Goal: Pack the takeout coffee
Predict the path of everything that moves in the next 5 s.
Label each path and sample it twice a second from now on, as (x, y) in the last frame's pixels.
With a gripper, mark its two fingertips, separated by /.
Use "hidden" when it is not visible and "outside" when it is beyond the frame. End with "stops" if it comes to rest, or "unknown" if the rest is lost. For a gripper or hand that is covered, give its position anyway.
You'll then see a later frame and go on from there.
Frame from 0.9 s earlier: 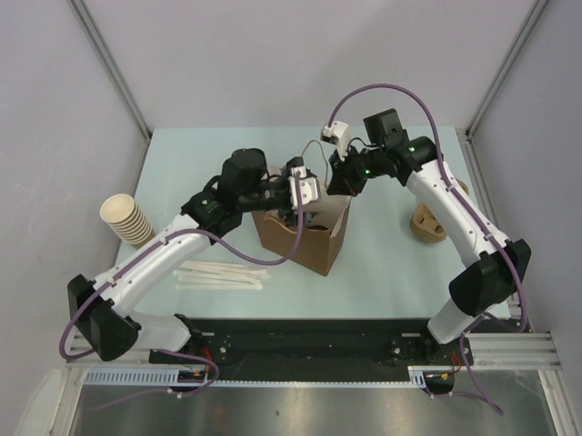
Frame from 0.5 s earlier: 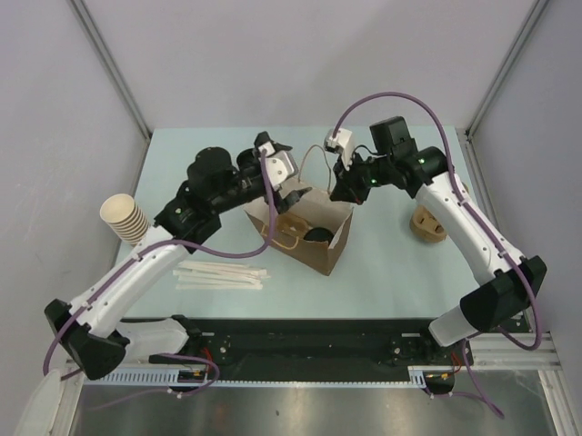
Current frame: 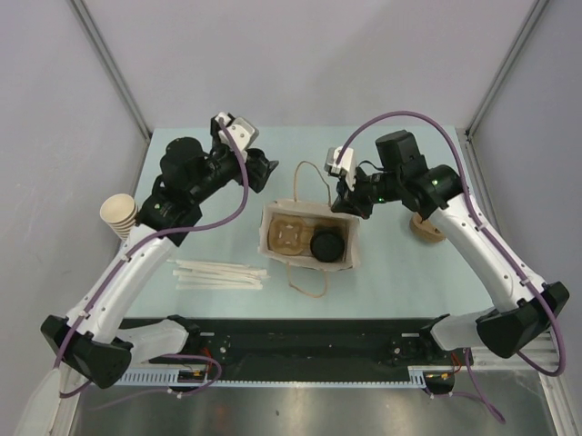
brown paper bag: (309, 235) (315, 231) (325, 220) (328, 216) stops
coffee cup with black lid: (327, 245) (333, 247) (340, 236) hidden hidden hidden hidden hidden hidden hidden hidden
brown pulp cup carrier: (306, 238) (313, 242) (324, 231) hidden hidden hidden hidden hidden hidden hidden hidden
robot's left gripper: (249, 135)/(277, 160) (236, 156)/(263, 175) (230, 209)/(246, 230) (223, 241)/(232, 261) (224, 258)/(225, 272) (229, 265)/(229, 274) (227, 267)/(227, 267) (232, 245)/(233, 252) (234, 256)/(235, 263) (233, 255)/(234, 260) (233, 254)/(233, 254)
robot's right gripper: (332, 208)/(332, 208) (341, 205)/(341, 205) (352, 194)/(352, 194) (350, 190)/(354, 178) (346, 184)/(357, 160) (349, 181)/(363, 155) (351, 180)/(366, 154) (350, 180)/(366, 155) (353, 179)/(370, 153) stops

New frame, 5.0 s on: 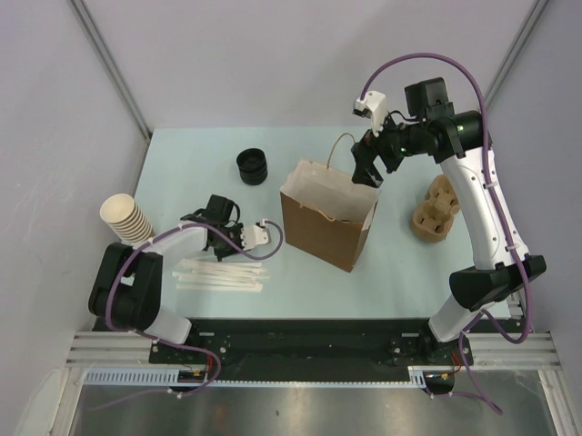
white wrapped straw: (215, 257) (213, 227) (224, 184) (277, 130) (320, 179) (332, 214) hidden hidden hidden hidden hidden
robot's left gripper: (234, 253)/(234, 253) (235, 220)/(235, 220) (244, 176)/(244, 176) (304, 105)/(304, 105) (343, 165)/(343, 165) (329, 191)/(330, 198) (319, 148)/(325, 176) (276, 161)/(287, 188) (268, 198)/(281, 220) (232, 207)/(253, 224) (211, 219)/(238, 227)
robot's right gripper: (354, 179)/(371, 154) (353, 175)/(371, 150) (356, 167)/(376, 144) (368, 158)/(392, 142) (375, 162)/(399, 146) (376, 167)/(400, 152) (376, 169)/(399, 152) (366, 173)/(386, 158) (359, 177)/(377, 162) (400, 194)/(425, 186) (406, 220)/(434, 213)

